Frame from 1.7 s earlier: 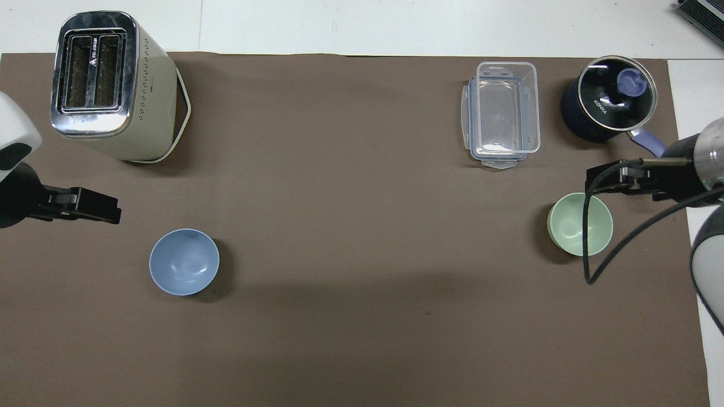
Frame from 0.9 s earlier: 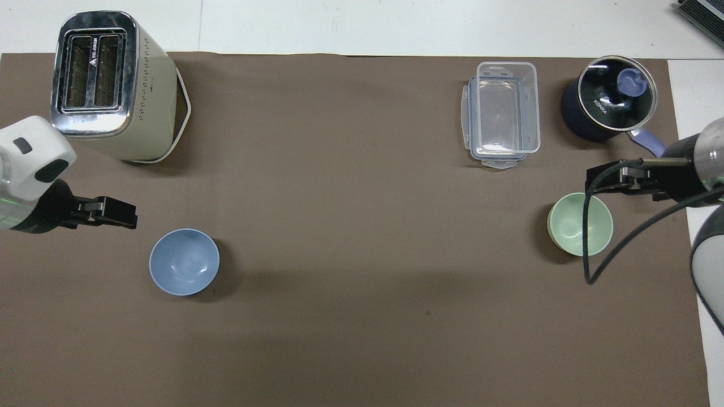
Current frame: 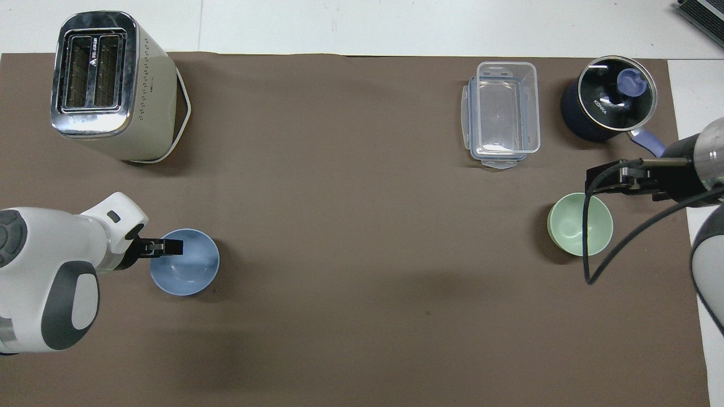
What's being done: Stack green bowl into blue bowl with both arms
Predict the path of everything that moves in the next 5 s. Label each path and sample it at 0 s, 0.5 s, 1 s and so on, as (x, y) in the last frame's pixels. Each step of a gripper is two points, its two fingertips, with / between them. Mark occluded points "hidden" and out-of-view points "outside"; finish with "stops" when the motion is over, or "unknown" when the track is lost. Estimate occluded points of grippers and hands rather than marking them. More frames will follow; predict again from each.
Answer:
blue bowl: (184, 262) (191, 259) (204, 249) (263, 254) (326, 270) (357, 283) stops
green bowl: (580, 224) (580, 224) (580, 224) (580, 224) (580, 224) (580, 224) (580, 224) (580, 224) (580, 224) (579, 224) (549, 239)
robot's left gripper: (175, 245)/(132, 248) (178, 256)/(162, 258) (166, 249)/(163, 249) (232, 251)/(229, 251) (312, 270)/(309, 270) (342, 278)/(335, 279) (318, 238)/(279, 243) (209, 194)/(162, 198) (119, 196)/(61, 193) (82, 195)/(19, 195) (82, 195)/(18, 195)
robot's right gripper: (654, 192)/(590, 188) (654, 192)/(590, 188) (654, 192)/(590, 188) (654, 192)/(590, 188) (663, 191)/(598, 186) (685, 176)/(625, 171) (663, 188)/(613, 184) (632, 215)/(590, 211) (628, 219)/(588, 215) (607, 220)/(598, 219) (608, 231)/(605, 231)

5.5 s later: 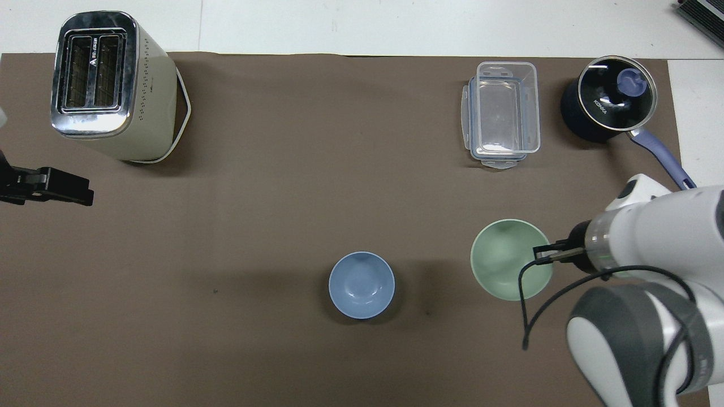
green bowl: (511, 259) (403, 284) (364, 288) stops
robot's right gripper: (544, 251)/(542, 252) (420, 280)/(418, 280) (394, 276)/(392, 277) (395, 277)/(393, 277) (396, 278)/(394, 278) (410, 265)/(378, 267) (532, 212)/(480, 208) (641, 176)/(580, 171) (666, 193)/(599, 188) stops

